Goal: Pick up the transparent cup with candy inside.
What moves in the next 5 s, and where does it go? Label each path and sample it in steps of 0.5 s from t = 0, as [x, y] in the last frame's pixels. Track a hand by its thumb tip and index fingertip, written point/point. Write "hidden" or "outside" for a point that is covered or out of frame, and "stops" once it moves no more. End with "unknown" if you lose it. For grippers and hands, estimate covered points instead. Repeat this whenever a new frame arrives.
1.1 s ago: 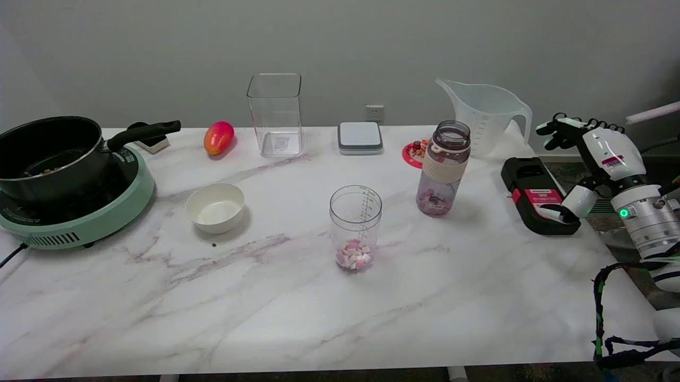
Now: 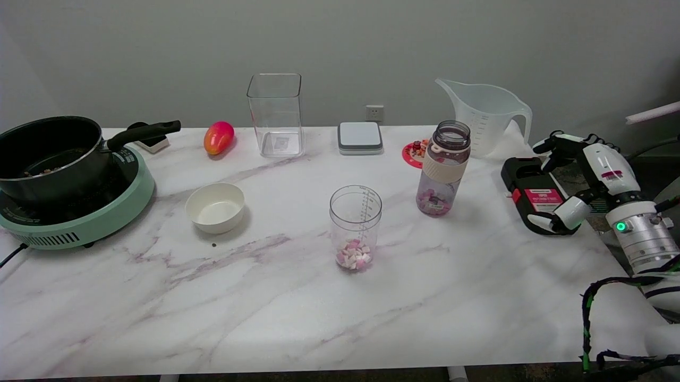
five-fingered robot hand: [528, 218]/[533, 149] [496, 216]/[509, 161] [464, 222]/[483, 177] [435, 238]/[455, 186] [412, 250]/[430, 178] [395, 245]/[410, 170] [382, 237]/[392, 168] [374, 236]/[377, 171] [371, 249]/[368, 169] [368, 263]/[359, 167] [342, 255]/[347, 171]

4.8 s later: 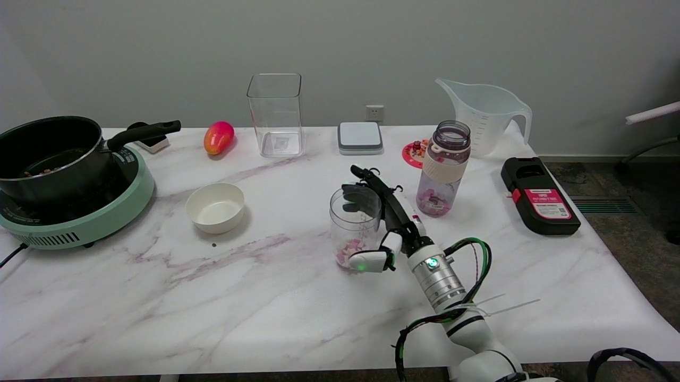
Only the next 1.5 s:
five-fingered robot hand: [350, 261]/[352, 168] [331, 246]/[340, 175] [326, 237]/[338, 181] [331, 232]/[344, 187]

